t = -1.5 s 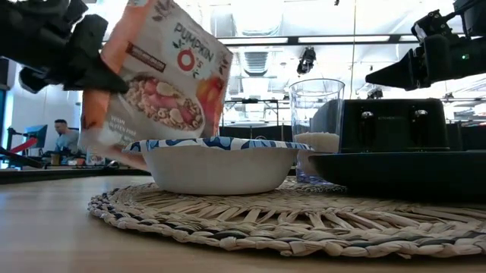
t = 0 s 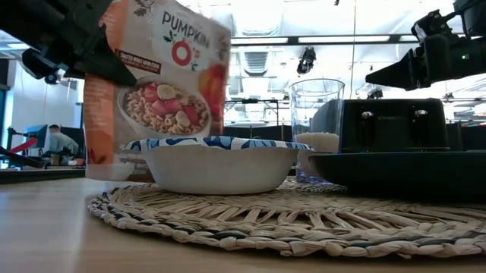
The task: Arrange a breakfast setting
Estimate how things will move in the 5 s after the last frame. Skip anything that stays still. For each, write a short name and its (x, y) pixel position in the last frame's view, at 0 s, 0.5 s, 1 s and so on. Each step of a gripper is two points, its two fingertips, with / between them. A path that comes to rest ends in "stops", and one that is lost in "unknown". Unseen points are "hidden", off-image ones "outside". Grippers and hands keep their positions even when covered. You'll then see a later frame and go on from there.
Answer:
orange Pumpkin O's cereal bag: (155, 89) (138, 93) (118, 98) (110, 104) (105, 110) (97, 112) stops
robot's left gripper: (132, 81)/(133, 81) (117, 88)/(117, 88) (96, 96)/(96, 96) (100, 103)/(100, 103) (97, 117)/(97, 117) (82, 123)/(82, 123) (81, 122)/(81, 122) (73, 126)/(84, 129) (66, 128)/(83, 133) (73, 117)/(91, 122) (155, 113)/(168, 110)

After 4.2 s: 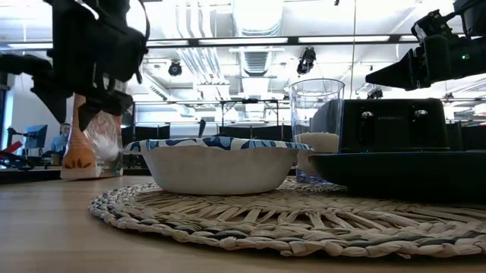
robot's left gripper: (62, 121)/(79, 128) (102, 118)/(118, 120) (179, 102)/(190, 97) (199, 85)/(209, 81) (205, 79)/(215, 75) (214, 73)/(223, 68) (219, 59)/(226, 49) (220, 40)/(226, 26) (227, 54)/(235, 45) stops
robot's right gripper: (368, 83)/(367, 84) (368, 83)/(367, 84) (368, 83)/(367, 84) (368, 83)/(367, 84) (368, 83)/(367, 84) (368, 83)/(367, 84) (368, 83)/(367, 84) (367, 79)/(367, 80) (365, 66)/(365, 69) (364, 71)/(367, 74) (361, 71)/(365, 74)

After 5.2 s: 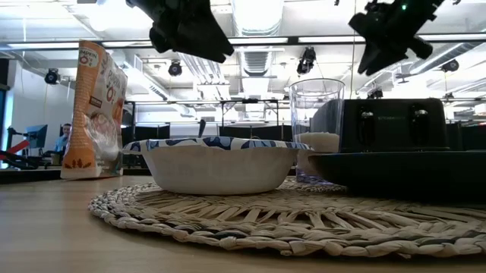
bagel half: hidden hidden hidden hidden hidden hidden hidden (347, 81) (356, 54) (391, 24) (413, 61)
robot's left gripper: (223, 59)/(230, 52) (217, 60)/(224, 56) (215, 58)/(222, 54) (212, 54)/(219, 51) (212, 54)/(218, 51) (212, 54)/(218, 51) (210, 55)/(217, 53) stops
robot's right gripper: (358, 70)/(364, 72) (344, 83)/(353, 85) (342, 104)/(351, 104) (345, 115)/(354, 114) (346, 115)/(352, 115) (347, 115)/(351, 114) (342, 106)/(345, 106) (339, 75)/(342, 75) (335, 50)/(337, 53) (358, 15)/(359, 19) (382, 27)/(381, 34)

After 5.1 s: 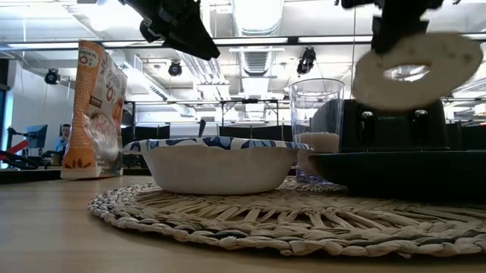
bagel half: (417, 72) (422, 137) hidden hidden hidden hidden hidden hidden hidden hidden hidden
robot's right gripper: (380, 38)/(379, 45) (391, 99)/(391, 104) (402, 108)/(402, 118) (433, 53)/(433, 72) outside outside outside outside outside outside outside

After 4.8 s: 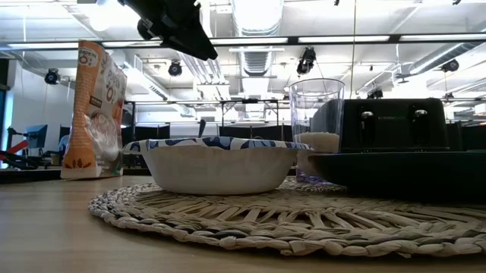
robot's left gripper: (206, 57)/(214, 56) (206, 57)/(213, 56) (206, 55)/(213, 54) (206, 53)/(214, 51) (210, 37)/(218, 35) (210, 37)/(217, 35) (210, 37)/(217, 35) (210, 37)/(217, 35) (210, 38)/(217, 36) stops

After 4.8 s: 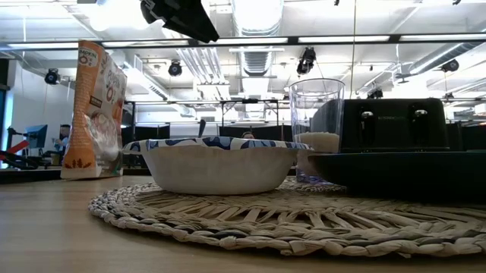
red fruit: hidden hidden hidden hidden hidden (418, 19) (329, 67) (241, 116) (254, 133) (259, 136) hidden
robot's left gripper: (208, 40)/(215, 38) (208, 40)/(215, 38) (208, 40)/(215, 39) (207, 40)/(214, 39) (206, 42)/(212, 41) (200, 41)/(206, 41) (197, 35)/(203, 34) (181, 37)/(187, 37) (171, 43)/(176, 43) stops
robot's right gripper: outside outside outside outside outside outside/(390, 8) (263, 35)/(273, 48) (236, 101)/(247, 108) (247, 123)/(256, 128) (251, 126)/(260, 131) (251, 129)/(255, 131)

